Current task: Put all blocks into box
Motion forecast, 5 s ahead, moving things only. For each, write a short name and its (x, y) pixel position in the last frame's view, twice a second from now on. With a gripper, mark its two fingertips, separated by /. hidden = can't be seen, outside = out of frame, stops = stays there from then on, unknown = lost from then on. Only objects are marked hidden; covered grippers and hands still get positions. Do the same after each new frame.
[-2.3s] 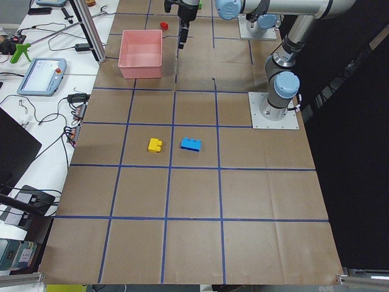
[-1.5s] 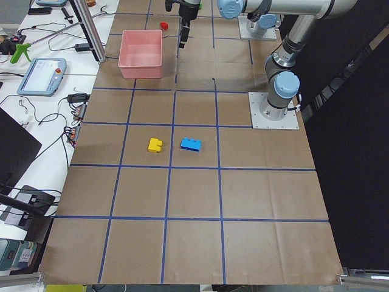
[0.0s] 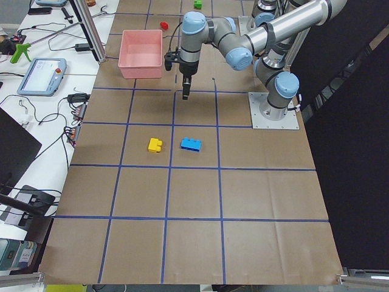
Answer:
blue block: (191, 144) (191, 144) (191, 144) (191, 144) (191, 144) (191, 144) (191, 144) (188, 137) (186, 131) (170, 99) (153, 67)
robot's left gripper: (185, 104)/(185, 91) (181, 129)/(182, 115) (180, 144)/(182, 128) (179, 152)/(181, 136) (182, 151)/(186, 136) (185, 151)/(189, 136) (186, 149)/(189, 139) (185, 148)/(188, 138) (179, 130)/(180, 120) (163, 92)/(161, 83) (146, 67)/(143, 59)
robot's right gripper: outside outside outside outside outside (195, 1)/outside (197, 4)/outside (198, 6)/outside (200, 7)/(199, 2) (199, 5)/(198, 0) outside

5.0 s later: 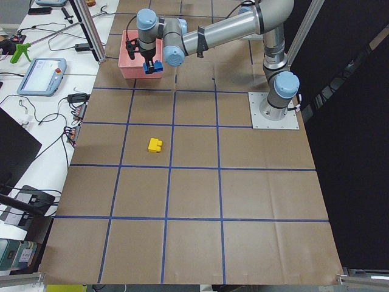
blue block: (153, 67) (142, 50) (142, 54) (143, 59) stops
green block: hidden hidden hidden hidden (153, 15) (154, 35) (154, 54) stops
robot's left gripper: (146, 67)/(143, 59) (139, 56)/(136, 48) (141, 56)/(136, 44) (141, 72)/(140, 60) (151, 98)/(154, 84) (154, 115)/(166, 104) (155, 127)/(172, 123) (152, 136)/(170, 138) (150, 142)/(167, 145) stops
robot's right gripper: outside outside outside (163, 1)/outside (152, 22)/(153, 16) (149, 43)/(151, 37) (148, 42)/(150, 34) (146, 28)/(149, 21) (147, 9)/(150, 1) (151, 7)/outside (155, 13)/(162, 6)

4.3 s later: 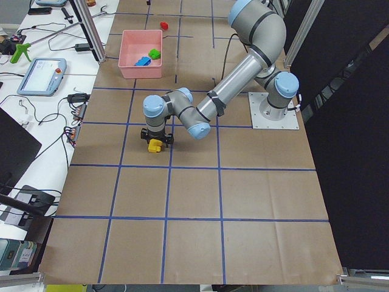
yellow block: (155, 145) (155, 145) (155, 145) (155, 145) (155, 146) (156, 146) (150, 126) (145, 105) (139, 71) (135, 50) (132, 52)
red block: (164, 26) (164, 26) (164, 26) (164, 26) (164, 26) (164, 26) (164, 23) (163, 19) (159, 9) (157, 2) hidden
robot's left gripper: (150, 143)/(167, 146) (150, 142)/(167, 146) (149, 143)/(166, 146) (149, 143)/(165, 145) (149, 144)/(165, 147) (152, 145)/(163, 147) (147, 137)/(158, 139) (140, 106)/(151, 106) (133, 69)/(143, 66) (130, 49)/(139, 46) (131, 49)/(145, 45)
robot's right gripper: (150, 6)/outside (153, 11)/(159, 4) (157, 15)/(165, 8) (159, 23)/(168, 17) (162, 28)/(171, 22) (164, 29)/(171, 25) (166, 29)/(169, 26) (163, 24)/(166, 22) (159, 13)/(162, 11) (159, 4)/(161, 1) (159, 2)/outside

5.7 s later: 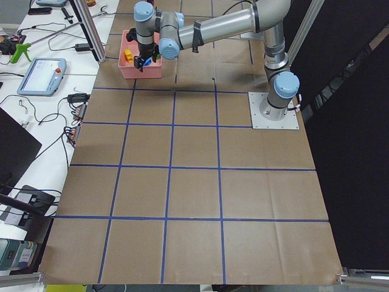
red block: hidden (142, 25) (142, 28) (143, 30) (144, 32) (146, 34) stops
robot's left gripper: (142, 71)/(154, 62) (168, 74)/(174, 60) (183, 60)/(188, 47) (184, 56)/(189, 44) (185, 55)/(191, 44) stops
robot's right gripper: (152, 9)/(153, 5) (145, 30)/(147, 26) (143, 37)/(145, 32) (145, 41)/(149, 33) (147, 44)/(150, 37) stops

